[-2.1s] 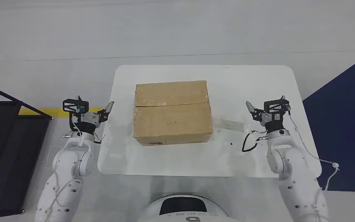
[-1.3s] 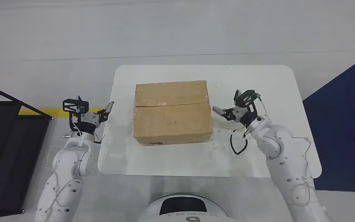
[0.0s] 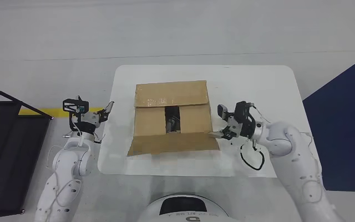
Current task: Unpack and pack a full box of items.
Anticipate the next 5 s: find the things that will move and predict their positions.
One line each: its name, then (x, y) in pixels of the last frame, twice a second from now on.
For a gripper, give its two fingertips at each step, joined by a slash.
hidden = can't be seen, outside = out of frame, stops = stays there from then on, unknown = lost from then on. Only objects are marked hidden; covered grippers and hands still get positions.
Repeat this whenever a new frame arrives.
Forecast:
black cylindrical socket: (175, 122) (175, 120) (177, 117) (179, 114) (180, 112) (180, 112) (180, 112) (176, 113) stops
metal rod: (169, 116) (169, 114) (171, 112) (172, 109) (173, 107) (173, 107) (173, 107) (169, 108) stops
small white bottle: (169, 128) (169, 127) (170, 123) (172, 119) (174, 117) (174, 117) (174, 117) (170, 118) stops
robot's right gripper: (207, 135)/(216, 107) (205, 128)/(220, 104) (205, 112)/(223, 91) (201, 98)/(226, 80) (197, 90)/(224, 72) (193, 106)/(212, 88) (202, 105)/(223, 90) (195, 124)/(207, 108) (205, 117)/(219, 98) (196, 110)/(214, 94) (195, 100)/(219, 87)

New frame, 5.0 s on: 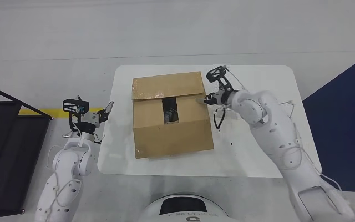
cardboard box: (171, 114) (171, 113) (171, 112) (173, 107) (173, 105) (173, 105) (173, 105) (173, 105) (173, 105) (172, 102) (171, 103)
black cylindrical socket: (174, 113) (174, 110) (173, 107) (174, 104) (175, 104) (175, 104) (175, 104) (175, 104) (175, 104) (174, 101) (174, 101)
robot's left gripper: (77, 97)/(114, 102) (77, 97)/(113, 102) (77, 97)/(113, 102) (77, 97)/(113, 102) (77, 97)/(113, 102) (77, 97)/(114, 102) (77, 97)/(114, 102) (89, 104)/(123, 112) (106, 103)/(137, 113) (117, 103)/(147, 115) (84, 101)/(118, 101)
robot's right gripper: (195, 100)/(219, 87) (195, 92)/(222, 82) (195, 73)/(218, 69) (196, 66)/(208, 65) (196, 66)/(206, 67) (190, 60)/(204, 60) (187, 57)/(199, 56) (163, 84)/(173, 86) (153, 93)/(165, 98) (147, 94)/(157, 101) (135, 89)/(142, 96)

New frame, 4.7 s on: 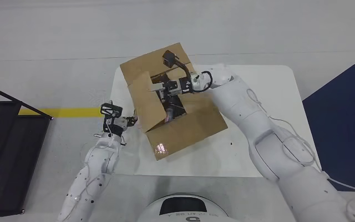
cardboard box: (171, 103) (171, 103) (170, 103) (169, 103) (169, 103) (168, 104) (164, 106) stops
small white bottle: (169, 115) (167, 114) (167, 114) (167, 114) (167, 114) (165, 116) (160, 120) (159, 121) (159, 121) hidden hidden
robot's left gripper: (109, 101)/(141, 110) (60, 105)/(95, 98) (34, 114)/(70, 101) (47, 101)/(85, 94) (106, 82)/(142, 92) (130, 89)/(162, 104) (128, 86)/(160, 101) (123, 85)/(153, 103) (144, 90)/(170, 111) (144, 82)/(175, 98) (169, 77)/(199, 98)
robot's right gripper: (147, 88)/(153, 97) (124, 94)/(134, 99) (110, 114)/(126, 120) (118, 97)/(133, 107) (172, 59)/(180, 68) (199, 63)/(205, 72) (197, 76)/(197, 86) (204, 83)/(205, 90) (205, 97)/(203, 103) (202, 99)/(199, 105) (229, 100)/(221, 97)

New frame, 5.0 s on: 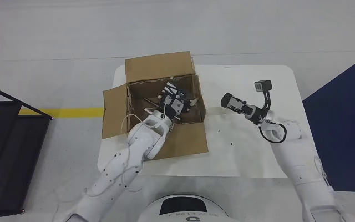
robot's left gripper: (169, 77)/(199, 98) (179, 81)/(206, 103) (136, 68)/(172, 83) (102, 75)/(141, 84) (101, 74)/(141, 83) (65, 72)/(95, 71) stops
robot's right gripper: (229, 100)/(221, 97) (242, 105)/(233, 98) (224, 107)/(218, 91) (214, 97)/(211, 99) (215, 95)/(212, 96) (215, 95)/(212, 96) (196, 89)/(199, 88) (172, 96)/(185, 93) (155, 110)/(180, 103) (169, 108)/(190, 103) (173, 105)/(185, 102)

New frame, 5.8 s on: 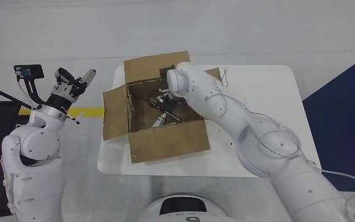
black cylindrical socket: (172, 102) (183, 96) (193, 90) (207, 81) (260, 102) (270, 116) (268, 117) hidden hidden hidden (268, 117)
robot's right gripper: (173, 100)/(174, 100) (165, 81)/(166, 81) (205, 88)/(205, 88) (215, 81)/(216, 81) (284, 110)/(284, 111) (276, 119)/(277, 120) (272, 114)/(280, 124) (255, 94)/(277, 117) (226, 83)/(257, 96) (205, 77)/(237, 80) (142, 97)/(172, 82)

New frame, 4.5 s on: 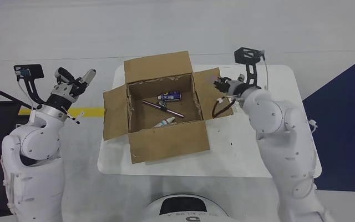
metal rod: (163, 109) (163, 109) (163, 109) (163, 109) (163, 109) (163, 109) (163, 109) (163, 110) (161, 111) (158, 109) (156, 100)
robot's right gripper: (205, 77)/(237, 80) (142, 97)/(172, 82) (142, 119)/(165, 95) (151, 114)/(164, 98) (158, 113)/(165, 104) (158, 114)/(164, 106) (156, 108)/(161, 102) (161, 113)/(167, 106) (161, 114)/(162, 112) (158, 107)/(158, 107) (155, 98)/(156, 97)

